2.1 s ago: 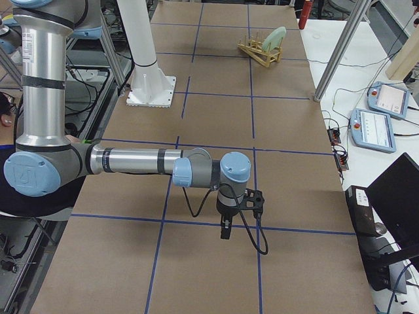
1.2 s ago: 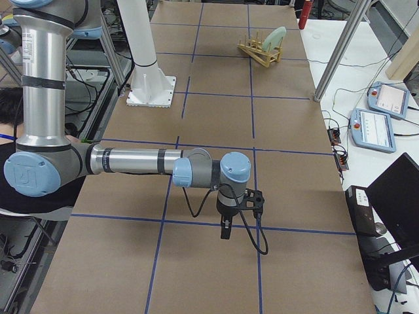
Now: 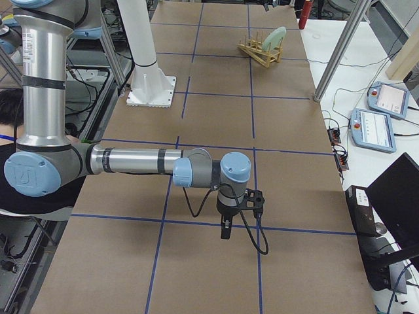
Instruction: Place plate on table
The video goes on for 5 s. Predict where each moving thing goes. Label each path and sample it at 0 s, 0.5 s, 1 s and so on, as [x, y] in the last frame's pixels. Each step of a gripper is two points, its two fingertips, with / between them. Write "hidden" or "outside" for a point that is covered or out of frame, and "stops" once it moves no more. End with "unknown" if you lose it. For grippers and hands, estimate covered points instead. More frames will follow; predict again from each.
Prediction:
pale green plate: [274, 39] [274, 39] [274, 39] [275, 36] [276, 31] [278, 26] [276, 21] [271, 17] [265, 20] [259, 36] [258, 44]
robot's left gripper: [266, 14]/[272, 11] [272, 26]/[280, 23] [275, 33]/[282, 30] [275, 35]/[281, 33] [279, 33]/[279, 33] [281, 18]/[281, 18] [280, 2]/[281, 2] outside [267, 19]/[268, 19] [255, 45]/[255, 45] [250, 62]/[249, 62]

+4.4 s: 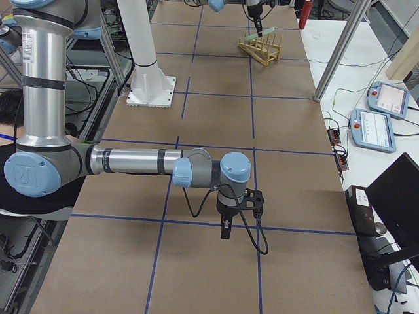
pale green plate: [259, 34] [258, 43] [257, 51] [255, 59] [250, 65] [247, 71] [244, 76] stops
robot's left gripper: [258, 39]/[258, 39] [251, 59]/[251, 59] [246, 67]/[246, 67] [243, 69]/[243, 70] [238, 73]/[238, 74] [237, 72]/[235, 75] [239, 62]/[232, 72] [253, 43]/[248, 53] [265, 16]/[261, 23] outside/[260, 1] outside/[244, 0]

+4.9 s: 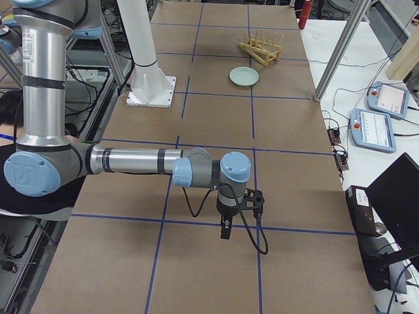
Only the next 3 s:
robot's left gripper: outside outside/[234, 1] outside outside outside outside/[230, 1] outside/[229, 3]

